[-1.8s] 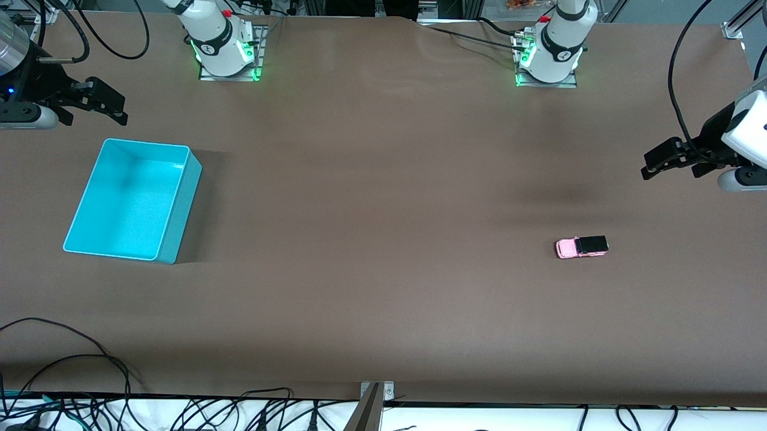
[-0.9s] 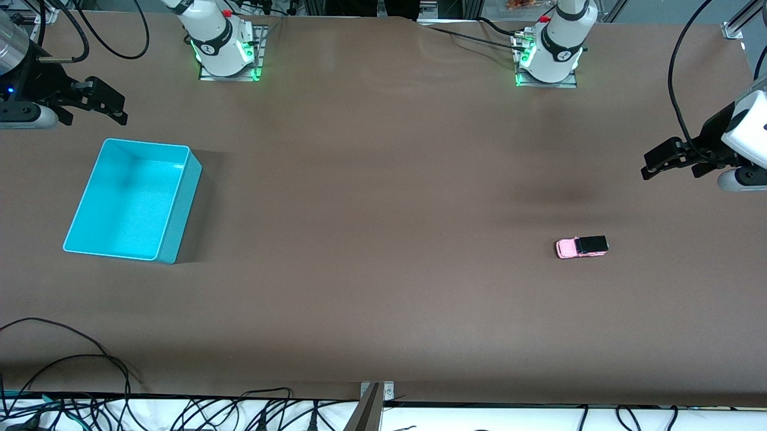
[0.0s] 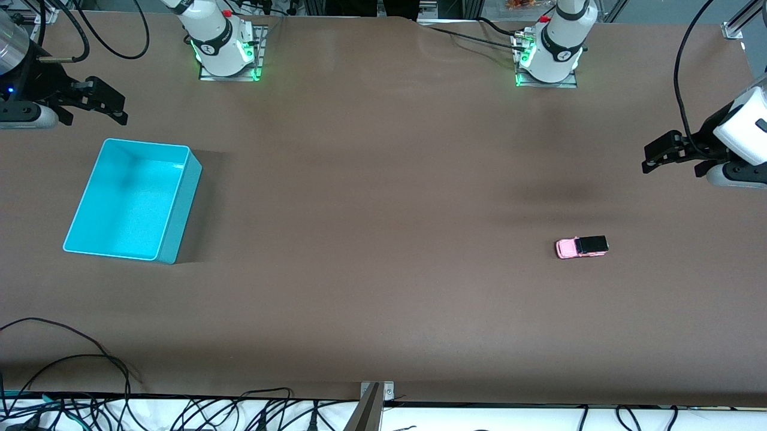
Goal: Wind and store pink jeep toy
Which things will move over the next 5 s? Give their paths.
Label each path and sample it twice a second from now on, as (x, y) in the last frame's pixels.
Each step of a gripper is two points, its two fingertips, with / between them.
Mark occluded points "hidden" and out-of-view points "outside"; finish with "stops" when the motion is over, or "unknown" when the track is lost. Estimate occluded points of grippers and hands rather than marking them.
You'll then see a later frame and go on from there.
robot's left gripper: (646, 168)/(695, 172) (646, 168)/(695, 172) (646, 168)/(694, 171) (646, 168)/(694, 171) (646, 168)/(694, 171) (646, 168)/(694, 171) (645, 168)/(694, 171) (645, 167)/(693, 171) (628, 170)/(673, 174) (619, 182)/(663, 181) (609, 209)/(644, 190)

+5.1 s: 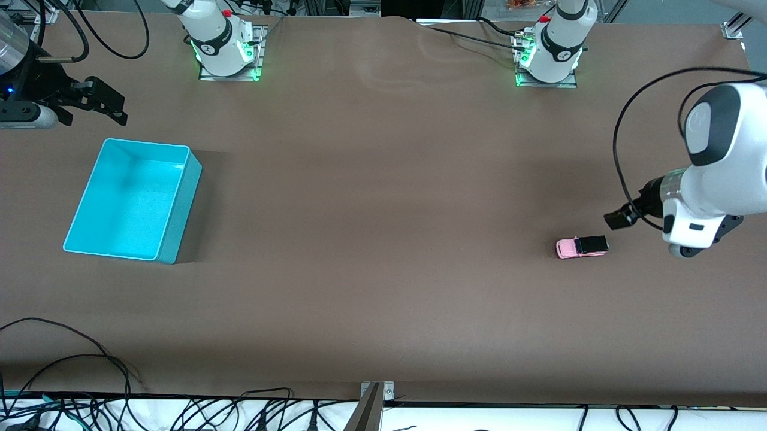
pink toy jeep: (582, 247) (582, 247) (582, 247) (582, 247) (580, 248) (569, 246) (526, 235) (522, 232) (529, 233) (562, 236) (592, 238)
robot's left gripper: (608, 217)/(640, 194) (604, 252)/(612, 216) (596, 264)/(594, 230) (594, 259)/(588, 227) (589, 252)/(586, 235) (584, 257)/(581, 240) (529, 239)/(528, 222) (527, 238)/(525, 222) (533, 239)/(532, 223) (569, 243)/(568, 227) (601, 245)/(600, 229)

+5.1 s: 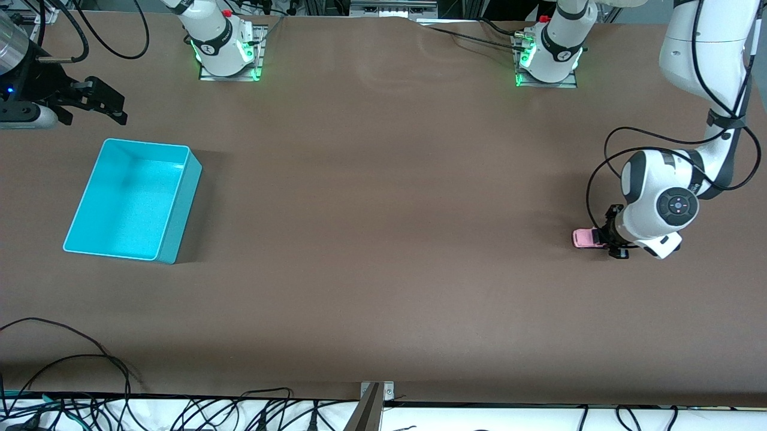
pink toy jeep: (598, 238) (619, 239) (638, 239) (634, 239) (617, 237) (573, 235) (519, 230) (468, 226) (417, 222) (372, 219) (351, 217)
robot's left gripper: (606, 246)/(605, 229) (626, 246)/(625, 230) (646, 247)/(645, 231) (648, 252)/(648, 223) (672, 243)/(676, 210) (678, 239)/(694, 206) (672, 229)/(711, 209) (650, 213)/(696, 208) (665, 200)/(712, 198) stops
robot's right gripper: (72, 120)/(123, 120) (72, 120)/(123, 120) (72, 120)/(123, 120) (72, 120)/(123, 120) (73, 120)/(123, 120) (73, 120)/(123, 120) (73, 120)/(123, 120) (73, 120)/(123, 120) (74, 120)/(124, 122) (106, 125)/(146, 145) (165, 151)/(189, 184)

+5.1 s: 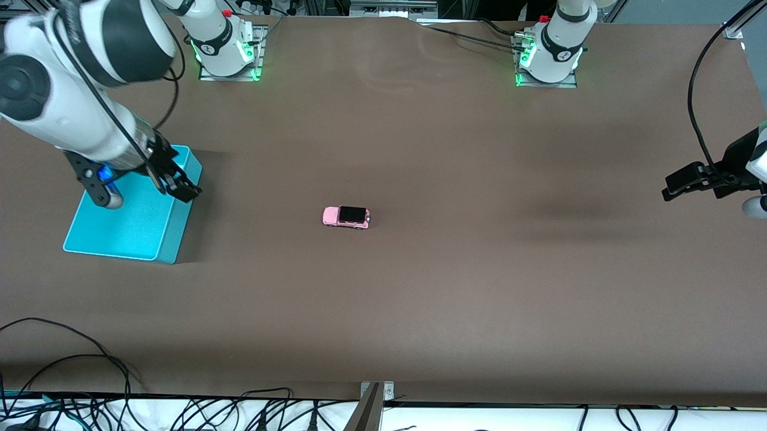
pink toy jeep: (346, 217) (346, 217) (346, 217) (346, 217) (346, 217) (346, 217) (340, 218) (305, 221) (271, 224) (175, 213) (119, 204)
robot's left gripper: (666, 195)/(714, 193) (651, 180)/(699, 178) (648, 176)/(695, 174) stops
robot's right gripper: (175, 157)/(196, 192) (224, 178)/(227, 216) (294, 198)/(289, 233) (330, 200)/(321, 232) (349, 200)/(342, 230) (352, 201)/(345, 229) (350, 210)/(346, 226) (330, 211)/(328, 229) (270, 213)/(274, 233) (171, 201)/(181, 221) (115, 191)/(128, 209)

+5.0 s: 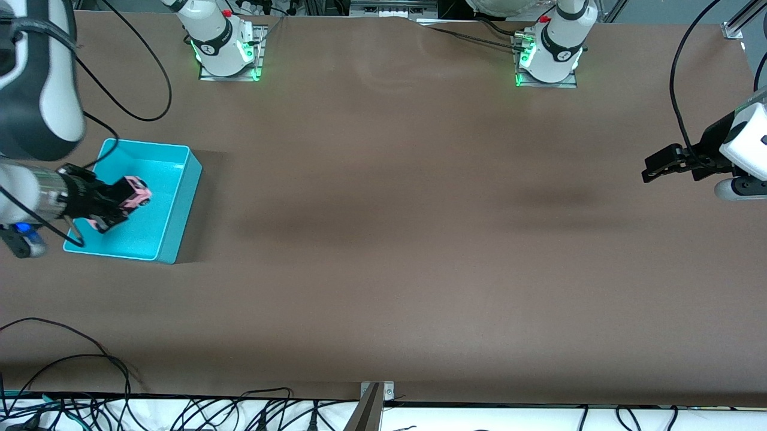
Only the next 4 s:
pink toy jeep: (119, 204) (122, 189) (125, 175) (136, 175) (149, 179) stops
robot's right gripper: (115, 191)/(128, 209) (90, 166)/(107, 179) (110, 166)/(127, 172) (139, 167)/(154, 173) (145, 173)/(162, 180) (95, 181)/(125, 192) (40, 155)/(83, 165) (57, 123)/(106, 127) (63, 122)/(111, 126)

